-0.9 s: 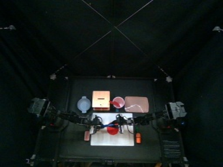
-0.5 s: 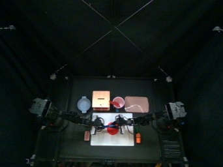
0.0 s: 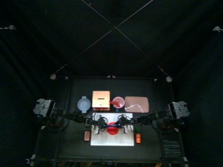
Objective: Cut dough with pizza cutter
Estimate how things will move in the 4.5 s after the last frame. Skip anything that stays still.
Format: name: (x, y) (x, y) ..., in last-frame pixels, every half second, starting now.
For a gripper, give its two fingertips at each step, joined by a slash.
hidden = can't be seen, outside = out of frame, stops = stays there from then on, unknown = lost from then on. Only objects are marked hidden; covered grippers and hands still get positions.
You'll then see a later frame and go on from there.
blue rolling pin: (112, 126) (113, 126) (116, 126) (120, 127) (123, 127) (126, 127) (128, 127) (125, 127) (120, 127) (116, 128)
robot's left gripper: (109, 124)/(108, 128) (110, 124)/(109, 129) (112, 125)/(112, 129) (116, 126)/(116, 130) (121, 126)/(120, 131) (123, 127)/(123, 131) (125, 127)/(125, 131) (122, 127)/(121, 131) (117, 126)/(117, 130) (113, 126)/(113, 130)
robot's right gripper: (115, 128)/(114, 126) (116, 128)/(115, 126) (119, 128)/(118, 126) (123, 130)/(123, 127) (127, 130)/(127, 127) (130, 129)/(130, 127) (133, 129)/(132, 127) (130, 130)/(129, 127) (125, 131)/(125, 128) (121, 131)/(120, 129)

